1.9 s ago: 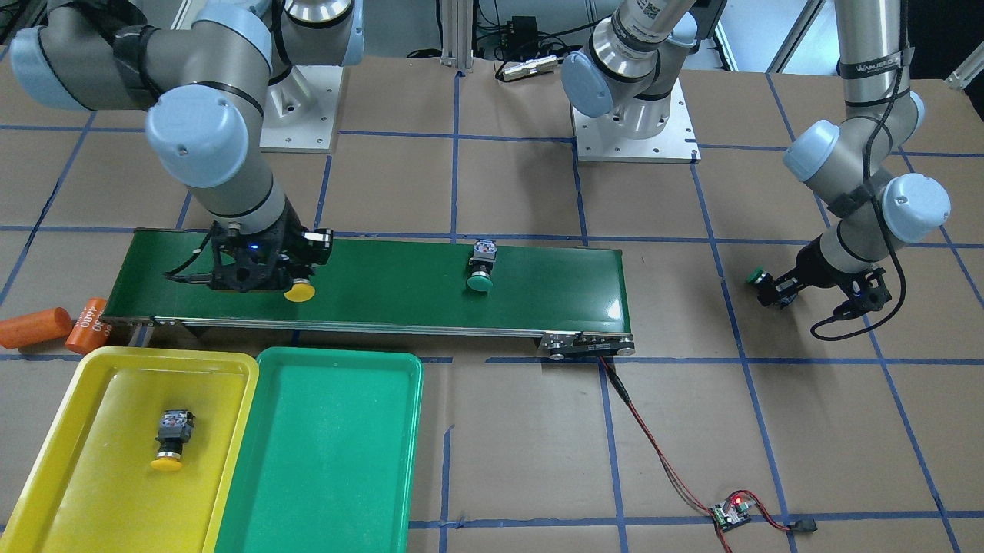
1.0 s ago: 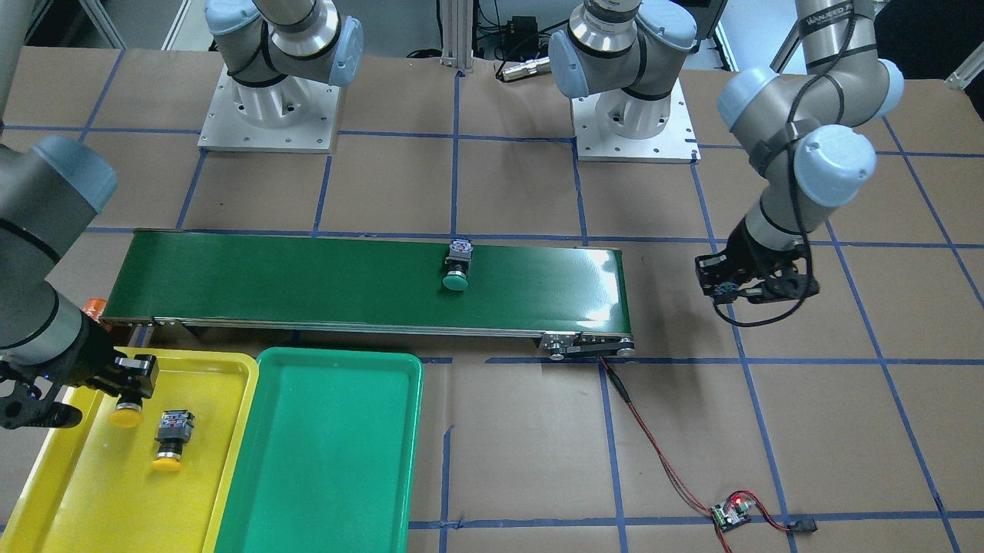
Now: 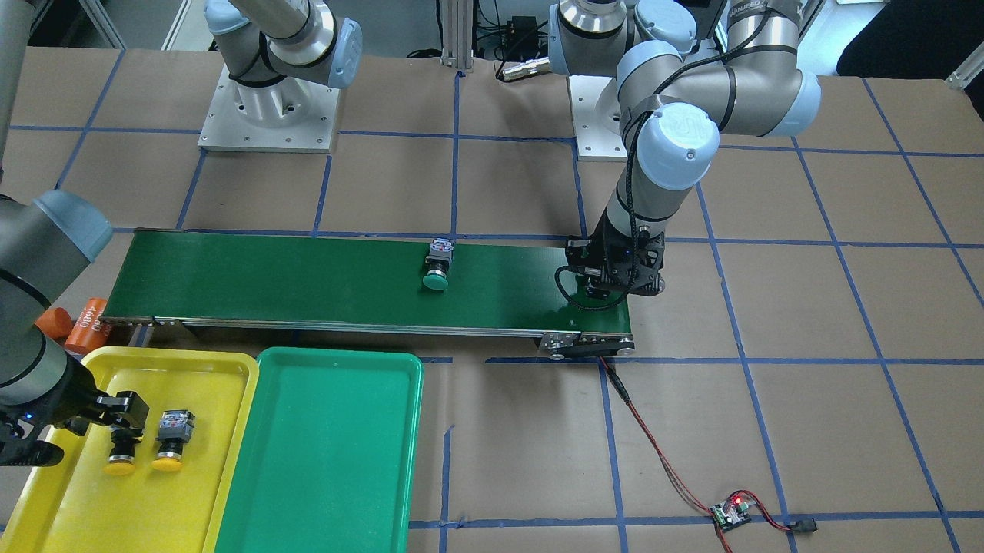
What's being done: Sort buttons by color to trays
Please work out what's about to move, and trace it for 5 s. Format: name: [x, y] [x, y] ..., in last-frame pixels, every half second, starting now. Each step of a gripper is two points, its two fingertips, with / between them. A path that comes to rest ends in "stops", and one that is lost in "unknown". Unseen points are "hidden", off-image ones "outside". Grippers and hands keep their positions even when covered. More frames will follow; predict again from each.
green-capped push button: [438, 264] [423, 263] [409, 262] [396, 262] [383, 261] [372, 262] [360, 262] [348, 264] [331, 291] [313, 317] [302, 354]
green-capped push button: hidden hidden [561, 279] [551, 279] [541, 278] [530, 278] [518, 277] [507, 276] [494, 276] [482, 275] [469, 274]
robot's left gripper: [599, 286]/[575, 282] [589, 288]/[565, 286] [609, 285]/[555, 280] [663, 235]/[600, 233] [717, 191]/[646, 193] [714, 203]/[640, 206] [694, 201]/[620, 203] [701, 192]/[625, 194] [708, 191]/[632, 194] stops
robot's right gripper: [138, 422]/[77, 421] [151, 332]/[81, 328] [227, 244]/[161, 239] [307, 224]/[247, 218] [345, 224]/[290, 217] [372, 242]/[319, 236] [378, 250]/[325, 245] [371, 260]/[328, 256] [348, 269]/[322, 266] [331, 306]/[302, 303] [322, 392]/[294, 388]

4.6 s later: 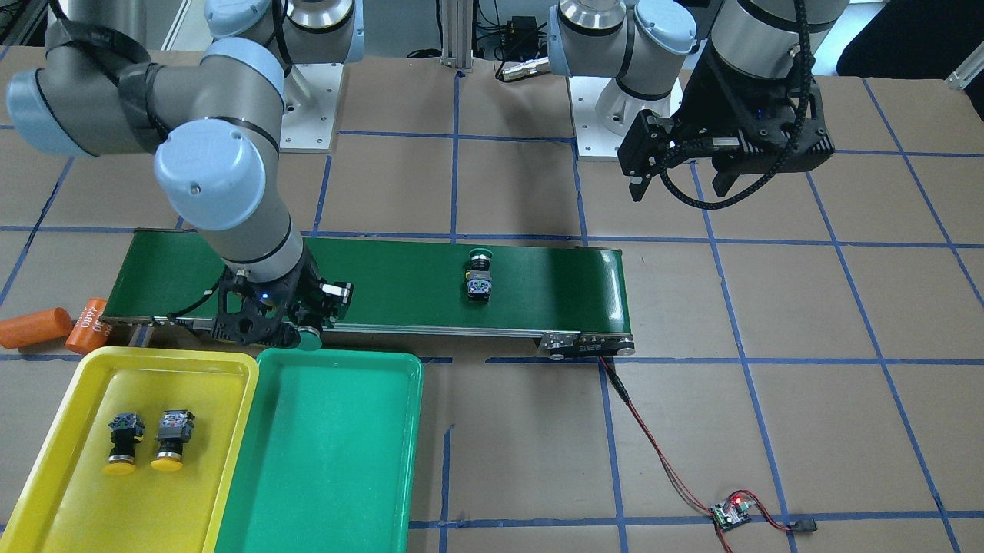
green-capped push button: [311, 321] [301, 361] [291, 400] [293, 411] stops
green-capped push button: [480, 275] [467, 274] [453, 274] [442, 273] [431, 273] [417, 273] [403, 272] [387, 272] [373, 272] [360, 277] [350, 322]
robot's right gripper: [331, 322]/[302, 318] [317, 398]/[288, 395] [306, 409]/[278, 404] [320, 410]/[263, 401] [307, 357]/[244, 347] [310, 276]/[248, 266] [348, 252]/[290, 246] [377, 267]/[321, 264] [390, 276]/[335, 273] [377, 280]/[347, 278] [368, 283]/[342, 282]

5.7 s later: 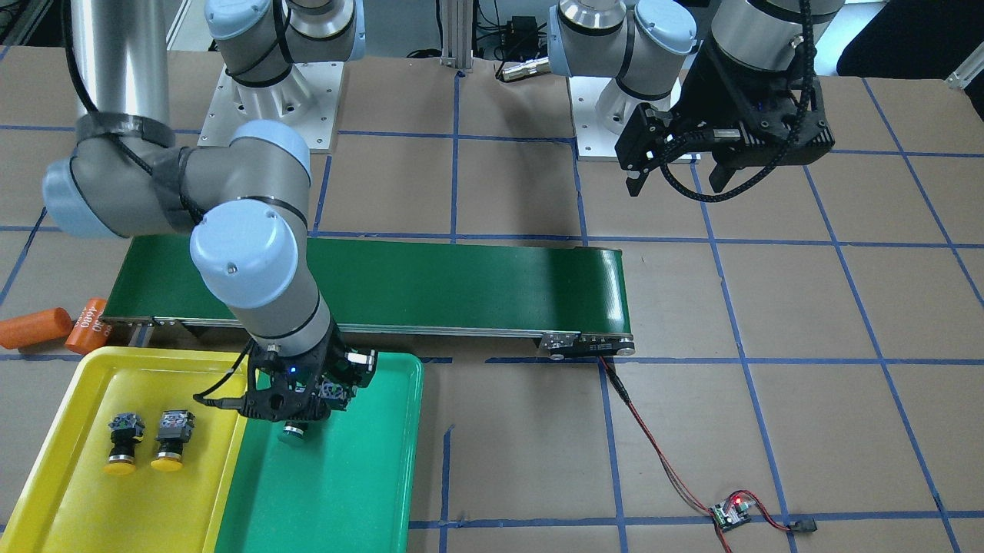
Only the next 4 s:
green-capped push button: [335, 383] [326, 416] [321, 439] stops
robot's left gripper: [710, 187]/[635, 191] [716, 178]/[641, 183] [747, 166]/[673, 173] [747, 176]/[674, 185] [731, 187]/[661, 195] [723, 184]/[652, 191] [734, 199]/[662, 206] [732, 197]/[660, 203] [728, 206]/[656, 209]
robot's right gripper: [353, 390]/[325, 389] [353, 442]/[325, 441] [336, 444]/[299, 440] [335, 425]/[270, 417] [311, 290]/[238, 283] [298, 145]/[222, 139] [305, 135]/[232, 129] [286, 141]/[214, 132] [282, 144]/[211, 135]

